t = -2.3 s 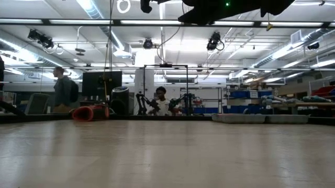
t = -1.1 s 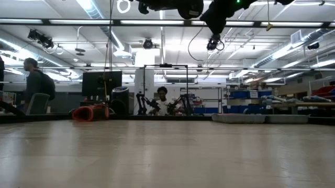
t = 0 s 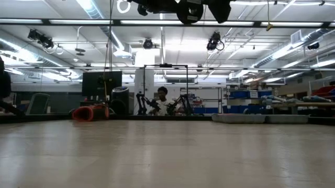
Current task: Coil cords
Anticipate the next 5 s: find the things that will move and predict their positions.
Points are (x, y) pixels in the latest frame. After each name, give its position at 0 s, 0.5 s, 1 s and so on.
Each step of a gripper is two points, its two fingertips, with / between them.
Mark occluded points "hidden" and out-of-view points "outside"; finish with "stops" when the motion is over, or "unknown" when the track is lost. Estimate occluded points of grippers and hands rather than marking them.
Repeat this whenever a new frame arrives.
black wire spool: (190, 11) (191, 9) (192, 3) (187, 5) (186, 6) (187, 4) stops
thin red wire: (204, 13) (204, 4) (215, 6) hidden hidden hidden (200, 42) (193, 41) (185, 40) (180, 40) (179, 40)
robot's left gripper: (182, 10)/(182, 10) (182, 10)/(182, 10) (184, 3)/(184, 3) (179, 6)/(179, 6) (179, 6)/(179, 6) (180, 5)/(180, 5) (180, 1)/(180, 1) (180, 2)/(180, 2) stops
robot's right gripper: (200, 2)/outside outside outside outside outside (177, 10)/(178, 8) (189, 31)/(189, 30) (196, 61)/(196, 60) (192, 68)/(192, 68) (188, 62)/(188, 63) (188, 56)/(188, 58)

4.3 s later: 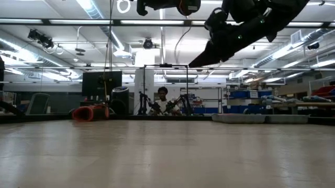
black wire spool: (188, 4) (189, 3) (189, 3) (189, 1) (188, 0) (187, 0) (189, 0) (189, 9) (184, 31) (179, 53) (181, 57)
thin red wire: (180, 40) (179, 40) (179, 40) (178, 41) (180, 41) (184, 43) (193, 43) (200, 39) (198, 37) (197, 34) (189, 35)
robot's left gripper: (181, 3)/(181, 3) (182, 4)/(182, 4) (181, 2)/(181, 2) outside outside outside outside (184, 9)/(184, 9) (177, 33)/(177, 33) (172, 52)/(172, 52) (173, 61)/(173, 61)
robot's right gripper: (190, 66)/(190, 66) (188, 59)/(188, 61) (189, 59)/(188, 61) (190, 60)/(189, 62) (190, 60)/(189, 62) (193, 72)/(193, 72) (199, 78)/(199, 78) (222, 64)/(222, 64) (228, 47)/(228, 47) (219, 27)/(219, 27) (204, 14)/(204, 14)

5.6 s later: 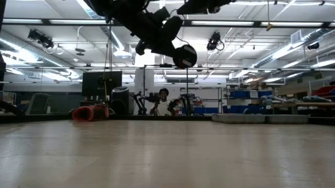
black wire spool: (185, 56) (189, 43) (194, 29) (195, 18) (194, 12) (198, 13) (200, 16) (200, 16) (199, 17) (198, 17) (198, 14)
thin red wire: (177, 36) (176, 25) (175, 15) (182, 11) (200, 21) (217, 15) (211, 6) (205, 9) (201, 16) (196, 22) (196, 27)
robot's left gripper: (177, 57)/(177, 57) (182, 49)/(182, 49) (188, 37)/(188, 37) (190, 22)/(191, 22) (189, 16)/(189, 16) (191, 18)/(191, 18) (195, 18)/(195, 18) (189, 34)/(189, 34) (189, 26)/(189, 26) (190, 20)/(190, 20) (191, 18)/(191, 18)
robot's right gripper: (179, 12)/(179, 12) (182, 1)/(182, 1) outside (185, 10)/(185, 10) (197, 26)/(197, 26) (227, 20)/(227, 20) outside (199, 8)/(199, 8) (188, 14)/(188, 13) (185, 15)/(186, 14) (185, 17)/(187, 15)

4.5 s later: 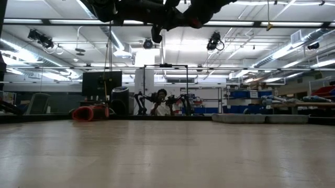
black wire spool: (198, 17) (198, 14) (199, 11) (199, 9) (199, 7) (199, 6) (198, 3) stops
thin red wire: (196, 22) (196, 27) (196, 32) (191, 34) (183, 31) stops
robot's left gripper: (190, 20)/(190, 20) (191, 18)/(191, 18) (192, 14)/(192, 14) (192, 14)/(192, 14) (192, 11)/(192, 11) (192, 10)/(192, 10) (191, 6)/(191, 6) stops
robot's right gripper: (185, 15)/(186, 14) (185, 17)/(187, 15) (185, 22)/(187, 20) (205, 35)/(207, 34) (200, 38)/(201, 40) (188, 37)/(188, 39) (181, 35)/(182, 38) (180, 38)/(180, 41) (181, 41)/(181, 43) stops

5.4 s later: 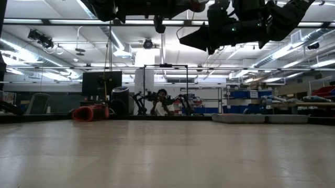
black wire spool: (197, 2) (197, 2) (198, 1) (198, 1) (198, 1) (198, 1) (198, 1) (198, 1) (199, 2) (199, 12) (197, 27)
thin red wire: (181, 29) (181, 29) (181, 28) (180, 28) (180, 27) (181, 27) (181, 28) (182, 30) (186, 34) (199, 40) (207, 44)
robot's left gripper: (191, 4)/(191, 4) (191, 4)/(191, 4) (192, 3)/(192, 3) (192, 3)/(192, 3) (192, 3)/(192, 3) (192, 3)/(192, 3) (192, 3)/(192, 3) (192, 3)/(192, 3) (193, 2)/(193, 2) (192, 17)/(192, 17) (190, 26)/(190, 26)
robot's right gripper: (181, 41)/(181, 42) (181, 42)/(181, 42) (181, 40)/(181, 41) (181, 30)/(182, 32) (181, 27)/(182, 30) (177, 28)/(177, 29) (177, 30)/(177, 32) (177, 35)/(177, 35) (178, 43)/(178, 43) (196, 51)/(196, 51) (204, 55)/(204, 55)

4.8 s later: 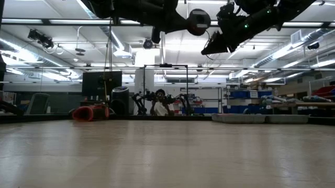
black wire spool: (198, 22) (194, 36) (185, 55) (186, 54) (190, 45) (193, 39) (195, 30) (198, 18) (194, 16) (194, 7) (193, 1)
thin red wire: (207, 43) (208, 46) (202, 45) (192, 41) (192, 44) (194, 43) (190, 43) (182, 46) (178, 47) (176, 38) (176, 29)
robot's left gripper: (191, 25)/(191, 25) (188, 36)/(188, 36) (177, 56)/(177, 56) (178, 56)/(178, 56) (182, 48)/(182, 48) (188, 37)/(188, 37) (189, 35)/(189, 35) (192, 24)/(192, 24) (186, 20)/(186, 20) (187, 5)/(187, 5) outside
robot's right gripper: (203, 53)/(203, 53) (207, 53)/(207, 53) (204, 45)/(204, 45) (190, 37)/(190, 37) (185, 35)/(185, 36) (183, 33)/(184, 34) (185, 34)/(186, 35) (193, 56)/(194, 58) (195, 48)/(195, 50) (192, 42)/(192, 45) (189, 37)/(189, 40)

